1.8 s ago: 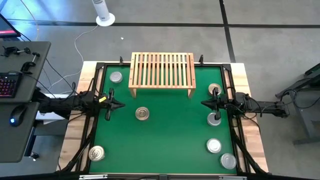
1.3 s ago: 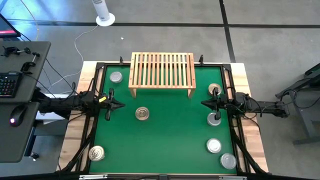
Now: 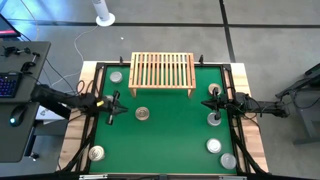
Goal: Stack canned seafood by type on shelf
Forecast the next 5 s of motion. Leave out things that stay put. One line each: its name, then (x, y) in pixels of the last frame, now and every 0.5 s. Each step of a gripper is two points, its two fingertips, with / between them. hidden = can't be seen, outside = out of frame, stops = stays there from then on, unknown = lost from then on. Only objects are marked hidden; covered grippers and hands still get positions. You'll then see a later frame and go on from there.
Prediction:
gold-lidded seafood can: (142, 114) (142, 114) (142, 114) (142, 114) (142, 114) (142, 114) (143, 112) (144, 109) (146, 108) (146, 108) (148, 110)
robot's left gripper: (129, 110)/(129, 111) (139, 112)/(137, 122) (151, 115)/(150, 125) (153, 112)/(154, 122) (148, 109)/(151, 119) (139, 110)/(141, 122) (136, 109)/(140, 120) (138, 105)/(142, 115) (142, 103)/(145, 113) (148, 103)/(150, 115) (152, 105)/(154, 116)

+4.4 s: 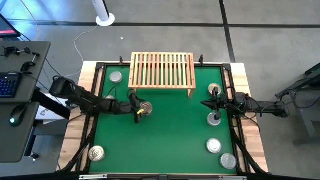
gold-lidded seafood can: (146, 108) (148, 109) (148, 114) (148, 117) (147, 116) (149, 119) stops
robot's left gripper: (147, 102)/(149, 113) (152, 104)/(154, 115) (156, 116)/(155, 128) (152, 110)/(153, 122) (145, 107)/(147, 119) (149, 111)/(149, 123) (150, 110)/(152, 122) (146, 111)/(149, 123) (149, 119)/(148, 130) (149, 115)/(151, 127) (136, 108)/(139, 120)
robot's right gripper: (201, 102)/(201, 102) (201, 102)/(201, 102) (201, 102)/(201, 102) (201, 102)/(201, 102) (201, 102)/(201, 102) (201, 102)/(201, 102) (201, 102)/(201, 102) (201, 102)/(201, 102) (202, 102)/(202, 102) (200, 109)/(199, 108) (185, 114)/(184, 110)

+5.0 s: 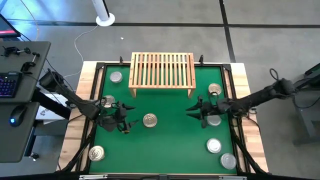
gold-lidded seafood can: (150, 120) (150, 120) (150, 120) (150, 121) (149, 122) (149, 123) (153, 123) (154, 122) (139, 75) (137, 62) (138, 60)
robot's left gripper: (136, 108)/(139, 120) (135, 111)/(139, 123) (138, 116)/(141, 128) (145, 118)/(148, 129) (149, 120)/(149, 132) (146, 120)/(147, 131) (139, 116)/(142, 128) (135, 114)/(138, 126) stops
robot's right gripper: (185, 114)/(184, 110) (164, 126)/(164, 113) (156, 126)/(156, 114) (148, 129)/(148, 117) (147, 131)/(146, 119) (147, 130)/(148, 118) (152, 130)/(154, 118) (152, 127)/(152, 113) (136, 80)/(140, 69) (134, 67)/(140, 58) (136, 65)/(142, 56)

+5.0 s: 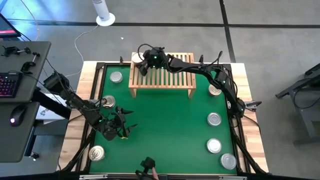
robot's right gripper: (136, 65)/(142, 57) (136, 67)/(142, 58) (136, 68)/(143, 59) (137, 68)/(144, 59) (137, 67)/(144, 59) (135, 66)/(142, 58) (135, 69)/(141, 60) stops

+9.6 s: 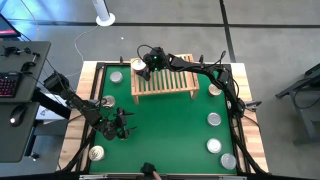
gold-lidded seafood can: (139, 66) (139, 66) (140, 66) (139, 66) (138, 68) (139, 69) (145, 84) (153, 99) (167, 105) (171, 122) (172, 124)
robot's left gripper: (135, 114)/(137, 127) (135, 114)/(137, 127) (135, 114)/(137, 126) (135, 115)/(137, 128) (135, 115)/(137, 128) (135, 115)/(137, 128) (135, 116)/(137, 128) (135, 116)/(137, 128) (135, 116)/(137, 128) (141, 117)/(142, 131) (149, 138)/(144, 153)
robot's right gripper: (137, 73)/(141, 64) (139, 73)/(143, 64) (139, 74)/(142, 65) (137, 74)/(141, 64) (137, 75)/(140, 66) (139, 74)/(142, 62) (144, 78)/(148, 66) (158, 108)/(155, 93) (164, 112)/(166, 97) (171, 133)/(168, 119) (171, 134)/(169, 119)

